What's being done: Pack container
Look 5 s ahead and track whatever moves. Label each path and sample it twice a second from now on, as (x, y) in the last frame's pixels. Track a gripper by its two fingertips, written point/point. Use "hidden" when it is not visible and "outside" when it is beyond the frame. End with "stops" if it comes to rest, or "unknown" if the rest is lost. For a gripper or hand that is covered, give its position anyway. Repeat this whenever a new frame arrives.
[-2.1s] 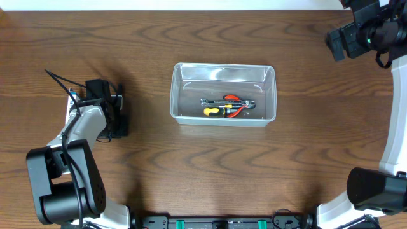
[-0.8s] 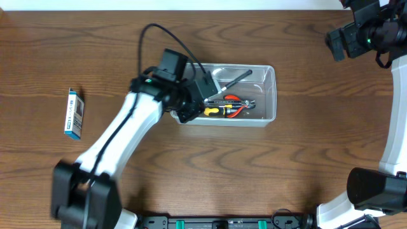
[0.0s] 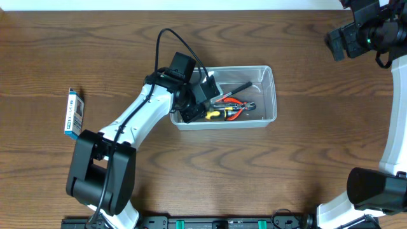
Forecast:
blue and white box: (74, 114) (74, 114) (74, 114) (74, 114) (74, 114) (74, 114) (74, 114) (73, 114) (115, 107) (168, 99) (209, 93)
robot's left gripper: (200, 105)/(205, 115) (103, 62)/(140, 74) (45, 103)/(81, 98) (62, 110)/(93, 110) (62, 115)/(92, 114) (65, 116)/(93, 115) (72, 115)/(86, 115) (78, 115)/(81, 115) (83, 111)/(86, 111) (154, 67)/(157, 70) (221, 97)/(222, 100)
robot's right gripper: (326, 41)/(363, 24) (326, 41)/(363, 24) (326, 41)/(363, 24) (325, 48)/(361, 31) (324, 52)/(360, 35) stops

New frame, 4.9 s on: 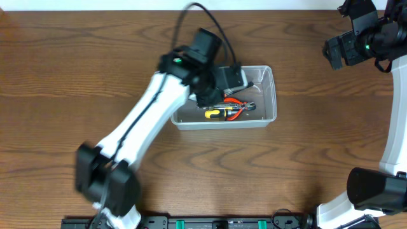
blue and white box: (210, 92) (208, 97) (206, 103) (205, 103) (206, 99) (205, 95) stops
robot's left gripper: (219, 91)/(220, 94) (220, 104)/(221, 107) (220, 103)/(221, 108) (214, 96)/(215, 101) (214, 83)/(216, 91) (212, 79)/(214, 87) (191, 55)/(210, 76) (86, 45)/(123, 45) (76, 68)/(115, 65) (92, 122)/(132, 123) (90, 141)/(130, 142)
robot's right gripper: (324, 52)/(360, 37) (324, 53)/(360, 38) (324, 53)/(360, 38) (324, 53)/(360, 38) (324, 53)/(360, 38) (324, 53)/(360, 38) (319, 42)/(354, 28) (316, 39)/(350, 36) (316, 52)/(351, 52) (317, 104)/(355, 105) (324, 138)/(367, 141)

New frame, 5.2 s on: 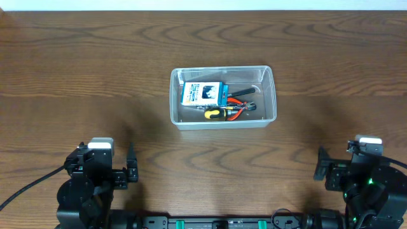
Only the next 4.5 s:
robot's left gripper: (90, 142)/(131, 144) (90, 142)/(131, 144) (91, 142)/(131, 144) (91, 142)/(131, 144) (91, 142)/(131, 144) (91, 142)/(131, 144) (93, 146)/(133, 149) (110, 143)/(146, 149) (117, 128)/(150, 131) (116, 128)/(149, 130)
robot's right gripper: (321, 147)/(362, 150) (317, 158)/(358, 160) (302, 143)/(339, 140) (289, 131)/(324, 126) stops

